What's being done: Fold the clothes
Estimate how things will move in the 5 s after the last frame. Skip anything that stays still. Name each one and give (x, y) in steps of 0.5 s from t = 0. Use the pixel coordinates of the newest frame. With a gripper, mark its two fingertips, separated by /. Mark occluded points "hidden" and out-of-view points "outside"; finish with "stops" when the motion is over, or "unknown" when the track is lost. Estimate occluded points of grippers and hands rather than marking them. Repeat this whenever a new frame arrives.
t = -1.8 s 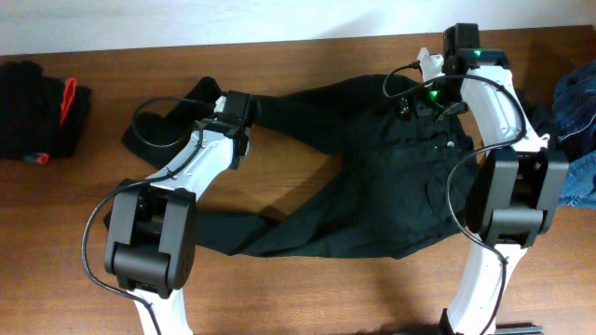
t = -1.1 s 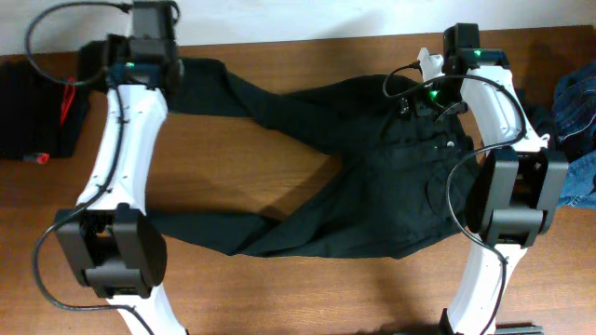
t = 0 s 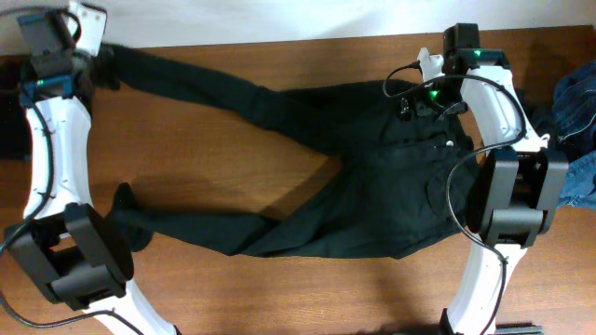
robot's left gripper: (86, 51)/(86, 51) (101, 104)/(101, 104) (88, 126)/(88, 126) (84, 142)/(84, 142) (37, 139)/(87, 128) (77, 98)/(124, 82) (101, 109)/(145, 93) stops
robot's right gripper: (399, 114)/(437, 108) (399, 114)/(437, 108) (399, 114)/(437, 108) (399, 114)/(437, 108) (399, 114)/(437, 108) (399, 114)/(437, 108) (399, 113)/(437, 107) (435, 111)/(436, 111) (446, 68)/(446, 68) (424, 104)/(424, 104) (415, 119)/(415, 119)

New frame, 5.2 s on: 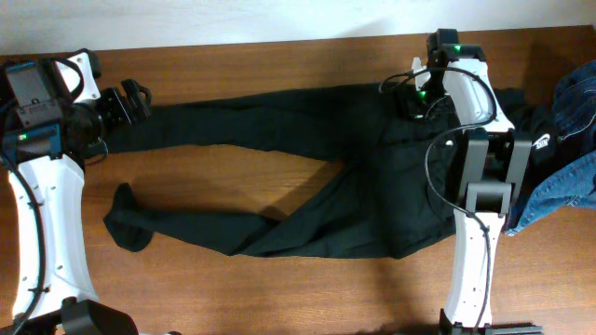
black trousers: (330, 171) (346, 155) stops
robot's left gripper: (102, 109)/(145, 93) (102, 109)/(145, 93) (102, 109)/(145, 93) (102, 109)/(145, 93) (102, 108)/(146, 92) (132, 163)/(175, 147) (140, 197)/(189, 189) (123, 224)/(172, 210) (146, 217)/(147, 217) (134, 203)/(134, 203) (136, 179)/(137, 179)
robot's right gripper: (418, 120)/(418, 120) (473, 123)/(473, 123) (450, 91)/(450, 91) (453, 69)/(456, 69) (486, 51)/(497, 52) (473, 170)/(489, 171) (432, 199)/(447, 200) (428, 200)/(443, 202) stops

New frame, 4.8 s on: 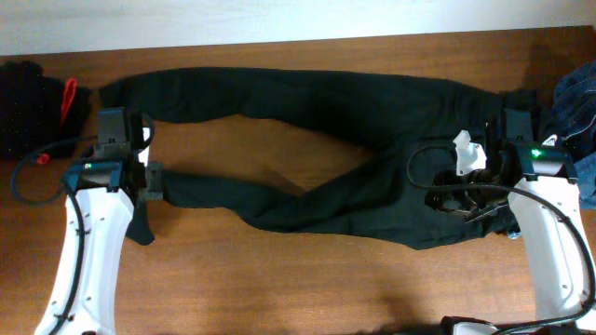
robot's left gripper: (131, 184)/(132, 184) (157, 202)/(157, 202) (183, 199)/(183, 199) (190, 179)/(190, 179) (191, 146)/(191, 146) (175, 123)/(175, 123) (245, 199)/(245, 199) (258, 234)/(258, 234) (256, 228)/(256, 228) (260, 205)/(260, 205) (263, 184)/(263, 184)

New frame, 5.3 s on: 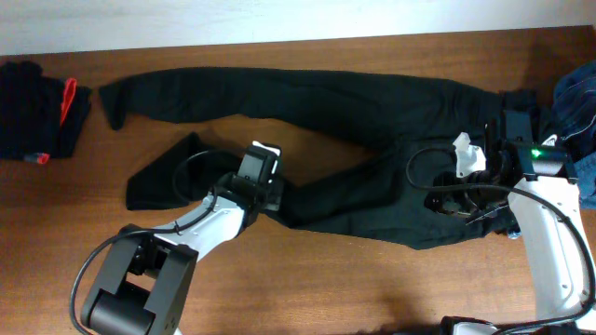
robot's left gripper: (266, 181)/(266, 181) (227, 151)/(250, 154) (189, 183)/(219, 188) (166, 179)/(198, 179) (174, 178)/(201, 178) (171, 178)/(174, 178) (163, 163)/(163, 163) (144, 129)/(145, 129) (83, 111)/(131, 113) (114, 131)/(131, 131) (143, 135)/(143, 135)

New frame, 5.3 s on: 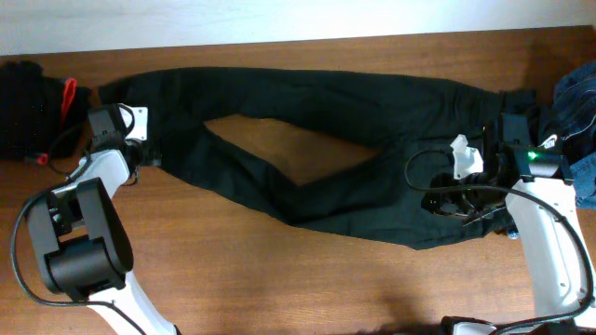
black trousers: (340, 147) (330, 154) (320, 161) (317, 162) (315, 162) (315, 162) (315, 162) (315, 162) (312, 166) stops
robot's left gripper: (150, 147)/(150, 147) (122, 195)/(122, 195) (93, 239)/(93, 239) (58, 206)/(86, 183) (89, 125)/(119, 110) (126, 83)/(161, 78) (141, 98)/(177, 94) (150, 110)/(175, 109) (127, 126)/(141, 125) (121, 138)/(124, 138) (177, 117)/(191, 120)
robot's right gripper: (424, 204)/(441, 207) (423, 204)/(442, 207) (423, 204)/(442, 207) (423, 199)/(443, 201) (427, 126)/(454, 127) (413, 131)/(453, 135) (412, 129)/(451, 133) (412, 135)/(451, 139) (435, 137)/(475, 144) (435, 136)/(476, 141) (426, 130)/(464, 126)

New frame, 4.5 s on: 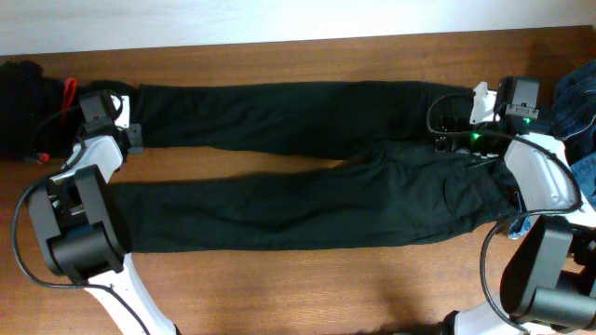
robot's left gripper: (121, 138)/(124, 138) (177, 117)/(191, 120) (175, 119)/(190, 122) (138, 128)/(156, 130) (118, 129)/(141, 131) (100, 97)/(145, 99) (112, 120)/(157, 115) stops
robot's right gripper: (435, 136)/(476, 141) (426, 130)/(464, 126) (410, 143)/(446, 136) (419, 146)/(456, 140) (425, 143)/(462, 139) (449, 91)/(490, 88) (508, 97)/(553, 106) (529, 133)/(529, 133) (519, 143)/(519, 143) (506, 171)/(506, 171) (541, 183)/(541, 183)

